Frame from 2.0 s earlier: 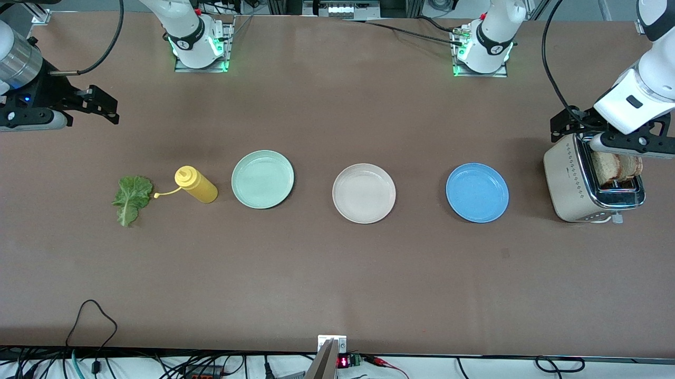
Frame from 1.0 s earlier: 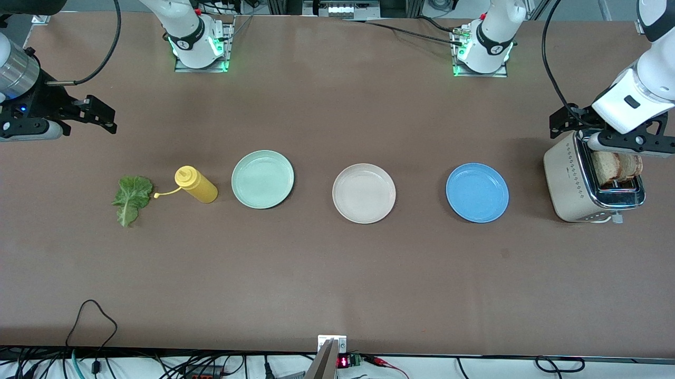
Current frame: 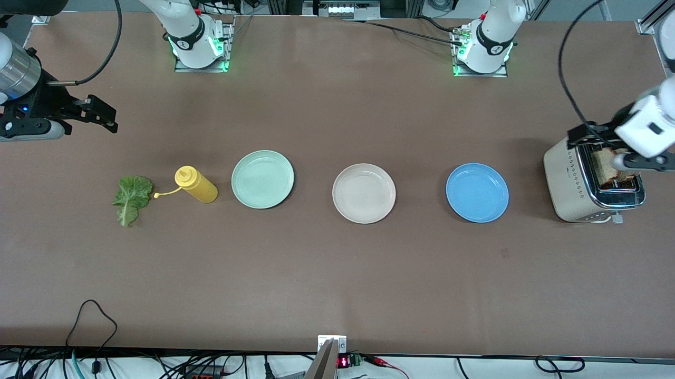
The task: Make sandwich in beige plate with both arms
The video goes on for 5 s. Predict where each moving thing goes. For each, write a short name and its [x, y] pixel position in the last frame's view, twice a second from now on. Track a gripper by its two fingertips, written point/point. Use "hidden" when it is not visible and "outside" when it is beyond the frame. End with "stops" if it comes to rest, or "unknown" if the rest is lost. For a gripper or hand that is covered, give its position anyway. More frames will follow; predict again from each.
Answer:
bread slice: [605, 169] [605, 169] [605, 169] [605, 169] [606, 168] [608, 164] [610, 159] [571, 159] [497, 163] [423, 167] [375, 178]
robot's left gripper: [570, 145]/[610, 147] [609, 159]/[648, 161] [607, 163]/[643, 166] [601, 163]/[627, 165] [607, 161]/[614, 162] [613, 159]/[615, 159] [630, 146]/[633, 146] [587, 148]/[589, 149] [508, 149]/[510, 150] [437, 154]/[438, 155] [384, 179]/[385, 180]

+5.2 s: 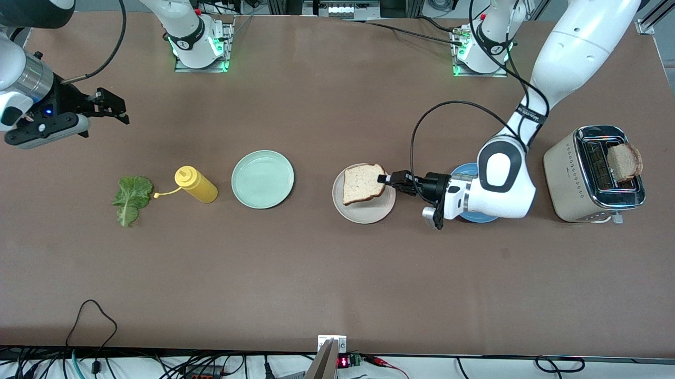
yellow mustard bottle: [196, 184] [196, 184] [196, 184] [196, 184] [196, 184] [196, 184] [196, 184] [196, 184] [195, 186] [195, 196] [210, 195]
robot's left gripper: [378, 179]/[379, 180] [375, 181]/[376, 181] [374, 181]/[375, 182] [374, 183]/[376, 185] [383, 181]/[390, 193] [398, 179]/[408, 197] [416, 171]/[432, 190] [450, 164]/[473, 181] [490, 157]/[522, 173] [527, 155]/[567, 166] [544, 147]/[586, 151]
robot's right gripper: [88, 134]/[125, 121] [113, 155]/[136, 129] [135, 176]/[147, 147] [157, 192]/[166, 164] [176, 197]/[185, 169] [189, 199]/[198, 173] [196, 199]/[205, 173] [203, 198]/[210, 177] [207, 196]/[211, 183] [207, 209]/[212, 196] [216, 210]/[222, 197]

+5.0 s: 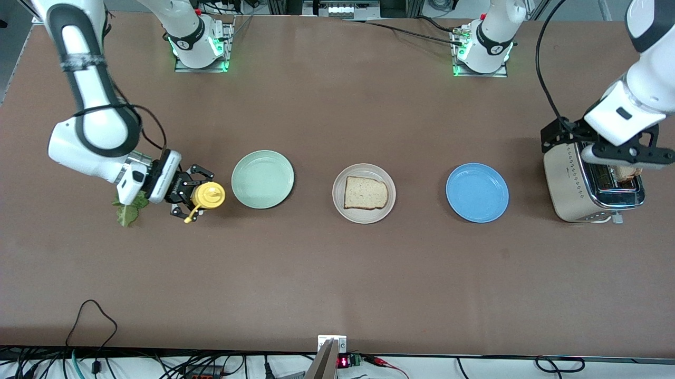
yellow mustard bottle: [208, 195] [233, 194] [264, 184] [293, 183] [305, 186] [310, 188] [299, 192] [266, 193] [230, 187] [203, 181] [192, 178]
robot's right gripper: [215, 210]/[220, 197] [230, 209]/[235, 196] [265, 196]/[269, 184] [290, 195]/[292, 184] [305, 197]/[305, 187] [304, 202]/[304, 192] [295, 210]/[297, 198] [268, 206]/[271, 192] [227, 202]/[230, 186] [212, 196]/[215, 181] [199, 188]/[203, 174]

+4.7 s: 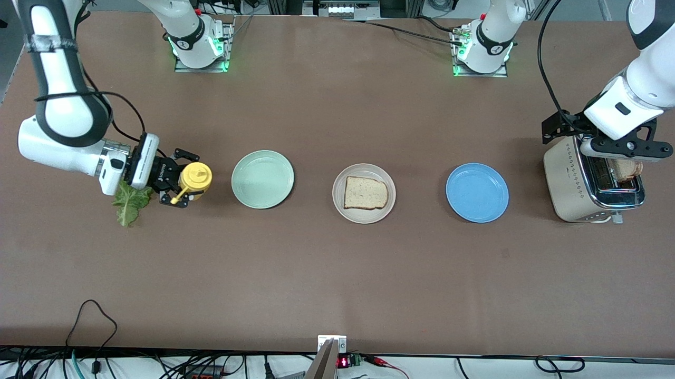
robot's right gripper: [207, 194]/[211, 179] [197, 187]/[200, 173] [200, 185]/[203, 173] [200, 186]/[204, 172] [178, 196]/[187, 169] [156, 187]/[163, 160] [116, 183]/[126, 157] [94, 181]/[115, 162] [91, 184]/[120, 181] [100, 206]/[128, 204] [104, 212]/[129, 210]

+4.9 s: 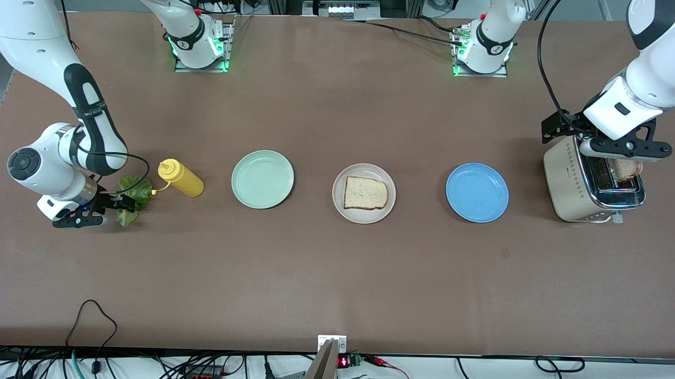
green lettuce leaf: [132, 199] [120, 196] [109, 193] [100, 187] [151, 184] [213, 183] [298, 192] [339, 199] [356, 200] [360, 199] [363, 199]
robot's right gripper: [102, 211]/[130, 210] [115, 214]/[122, 214] [114, 214]/[115, 214] [90, 200]/[91, 200] [121, 194]/[121, 193] [221, 184]/[222, 182] [309, 192]/[310, 190] [348, 206]/[348, 205] [368, 202]/[369, 201] [367, 206]/[371, 195] [340, 196]/[361, 170]

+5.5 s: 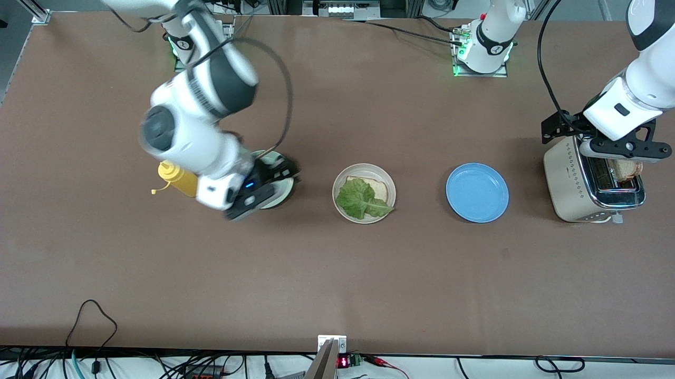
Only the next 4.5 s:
bread slice: [622, 165] [622, 165] [622, 165] [622, 165] [622, 165] [622, 165] [622, 165] [622, 165] [624, 165] [632, 154]
robot's left gripper: [545, 140]/[586, 144] [545, 141]/[586, 144] [544, 144]/[585, 148] [551, 147]/[590, 149] [615, 157]/[656, 156] [632, 157]/[671, 160] [626, 157]/[655, 159] [622, 162]/[634, 163] [628, 163]/[631, 163] [643, 152]/[646, 152]
robot's right gripper: [266, 198]/[295, 181] [180, 214]/[210, 206] [102, 202]/[138, 197] [71, 167]/[112, 167] [63, 139]/[104, 140] [58, 137]/[100, 139] [55, 138]/[97, 140] [49, 138]/[92, 140] [43, 137]/[86, 139] [41, 137]/[85, 139]

